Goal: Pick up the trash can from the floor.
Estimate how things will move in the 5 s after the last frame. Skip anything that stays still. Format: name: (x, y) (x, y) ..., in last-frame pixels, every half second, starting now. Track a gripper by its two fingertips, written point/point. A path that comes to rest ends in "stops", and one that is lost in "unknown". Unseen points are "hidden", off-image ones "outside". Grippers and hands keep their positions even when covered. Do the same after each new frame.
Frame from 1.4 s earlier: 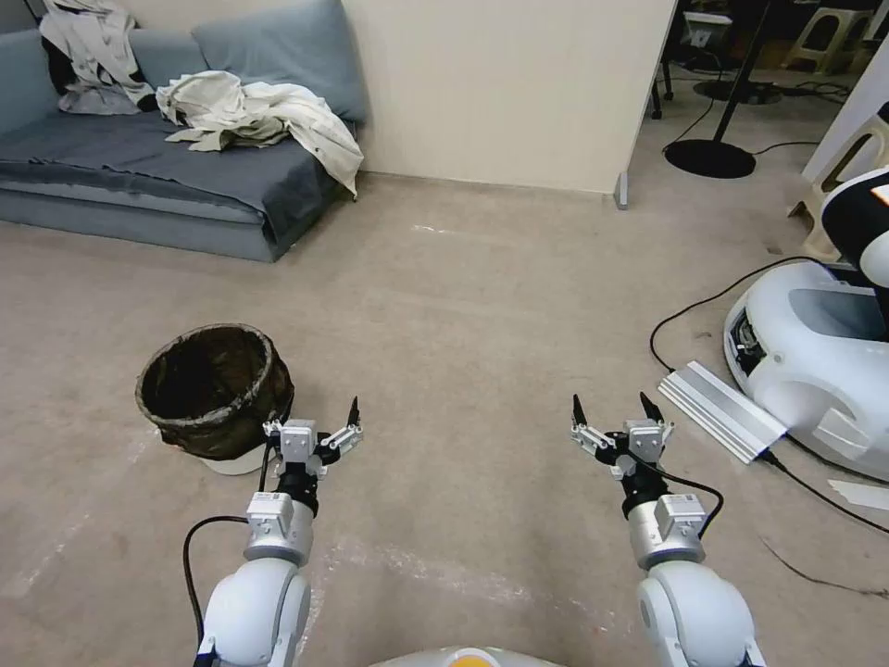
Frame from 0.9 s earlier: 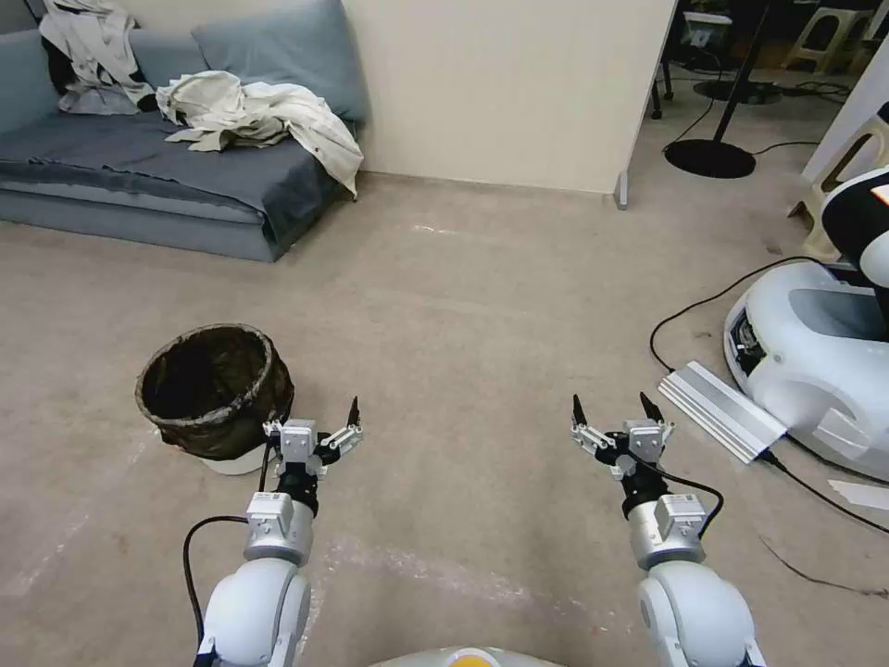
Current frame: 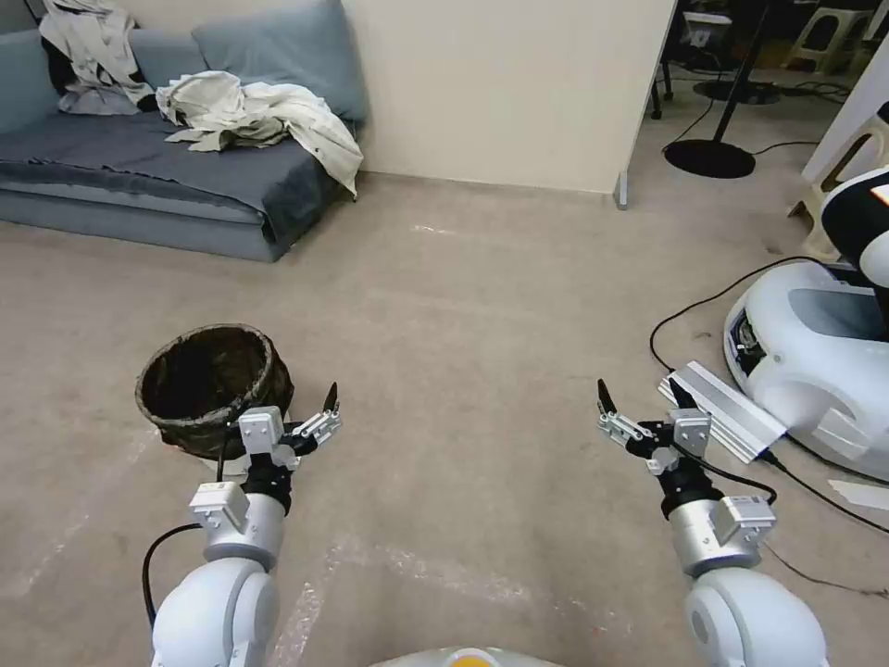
trash can with black liner: (217, 397) (249, 384) (306, 366) (376, 350) (390, 348) (388, 380) (385, 411) (383, 427) stops
robot's left gripper: (272, 389)/(337, 383) (272, 394)/(337, 387) (265, 398)/(330, 390) (264, 399)/(330, 390) (260, 400)/(326, 390) (256, 398)/(323, 389) (257, 396)/(322, 386) (285, 418)/(337, 397) (302, 432)/(347, 413) (324, 426)/(341, 418) (328, 413)/(329, 413)
robot's right gripper: (672, 375)/(602, 376) (669, 371)/(600, 372) (663, 370)/(596, 372) (661, 369)/(594, 372) (651, 368)/(586, 375) (649, 368)/(583, 375) stops

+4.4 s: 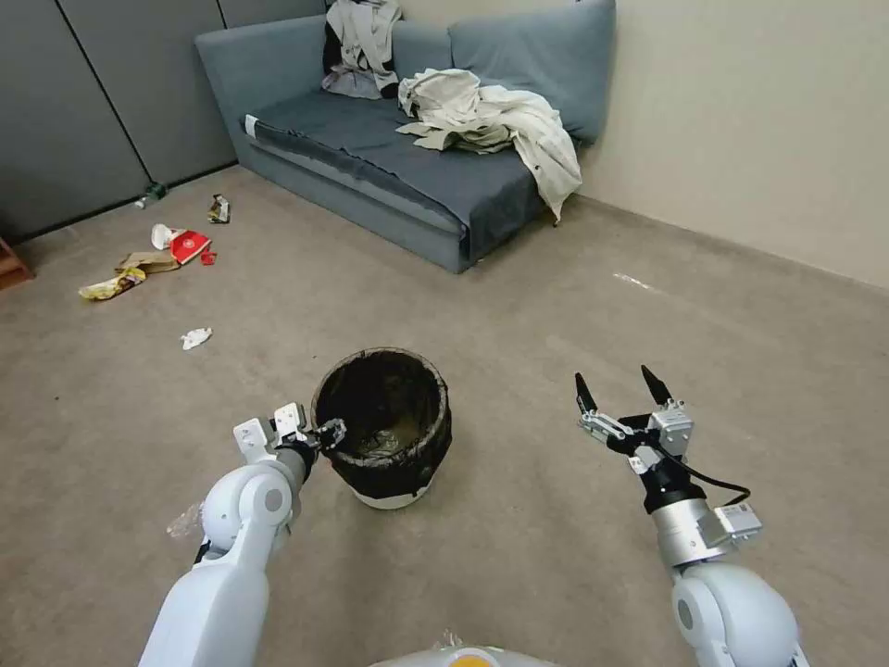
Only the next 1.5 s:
trash can with black liner: (383, 427) (389, 428) (379, 400) (374, 393)
robot's left gripper: (320, 429)/(345, 417) (331, 418)/(332, 418) (314, 397)/(315, 397) (306, 391)/(307, 390)

